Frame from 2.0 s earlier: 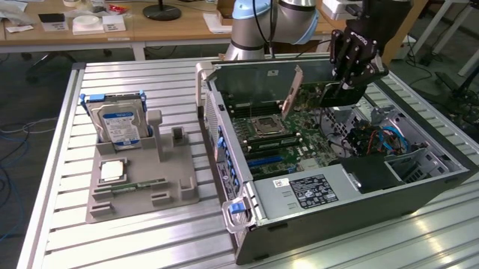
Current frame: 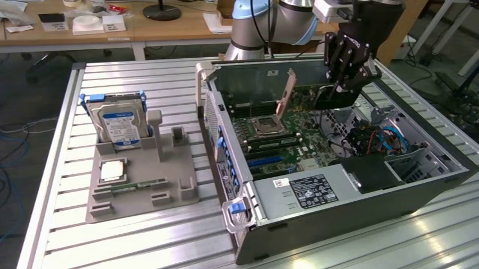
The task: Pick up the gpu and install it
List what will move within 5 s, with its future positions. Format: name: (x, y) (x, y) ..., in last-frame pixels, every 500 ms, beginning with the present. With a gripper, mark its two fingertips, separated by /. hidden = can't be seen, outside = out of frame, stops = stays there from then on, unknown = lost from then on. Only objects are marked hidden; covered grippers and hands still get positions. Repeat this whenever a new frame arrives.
graphics card with metal bracket: (319, 98) (315, 98) (312, 99) (311, 99) (309, 99) (307, 100) (304, 100) (301, 101) stops
gripper: (328, 92)/(332, 97) (325, 92)/(329, 98) (321, 92)/(326, 98) (321, 93)/(325, 98) (319, 93)/(324, 99) (317, 94)/(321, 100) (314, 94)/(318, 100) (310, 95)/(314, 101) stops

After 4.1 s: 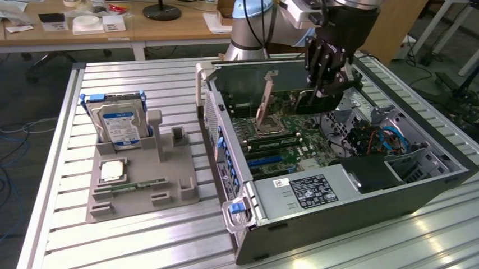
graphics card with metal bracket: (299, 102) (298, 103) (297, 104) (295, 105) (290, 108) (289, 110) (288, 111) (287, 113) (286, 115) (285, 117) (285, 119)
gripper: (309, 96)/(313, 102) (309, 97)/(313, 103) (309, 97)/(312, 103) (305, 99)/(309, 105) (301, 102)/(305, 108) (299, 105)/(303, 111) (299, 105)/(303, 111) (298, 108)/(302, 114) (298, 109)/(301, 115) (297, 110)/(301, 116) (296, 113)/(300, 119)

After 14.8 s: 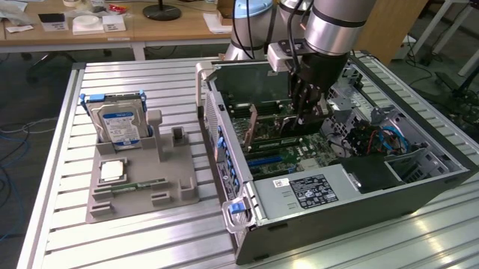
graphics card with metal bracket: (281, 128) (281, 128) (281, 129) (281, 129) (281, 130) (280, 132) (279, 134) (278, 135) stops
gripper: (293, 121)/(296, 128) (293, 122)/(296, 128) (293, 122)/(296, 129) (293, 123)/(296, 129) (292, 123)/(295, 129) (291, 126)/(294, 132) (290, 128)/(293, 135) (289, 131)/(292, 137) (288, 132)/(291, 139) stops

